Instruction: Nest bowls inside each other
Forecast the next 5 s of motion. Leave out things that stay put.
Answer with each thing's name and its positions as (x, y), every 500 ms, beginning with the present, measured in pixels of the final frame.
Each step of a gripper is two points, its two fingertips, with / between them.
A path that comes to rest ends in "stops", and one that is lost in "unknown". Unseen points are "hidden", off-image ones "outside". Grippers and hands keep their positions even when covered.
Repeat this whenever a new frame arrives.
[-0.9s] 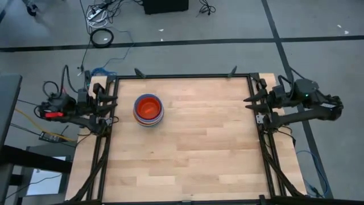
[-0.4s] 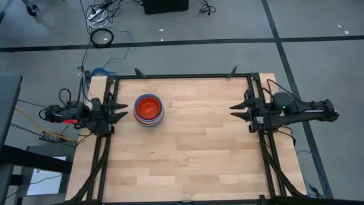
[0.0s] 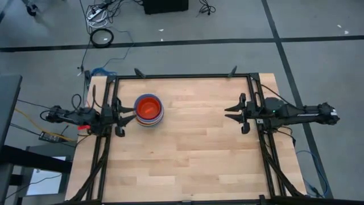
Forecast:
robot's left gripper: (135, 109)/(136, 115) (139, 111)/(140, 117) (139, 109)/(141, 115) (138, 106)/(140, 111) (136, 100)/(139, 105) stops
robot's right gripper: (225, 115)/(225, 111) (225, 117)/(225, 113) (223, 118)/(223, 114) (223, 114)/(224, 110) (224, 107)/(225, 104) stops

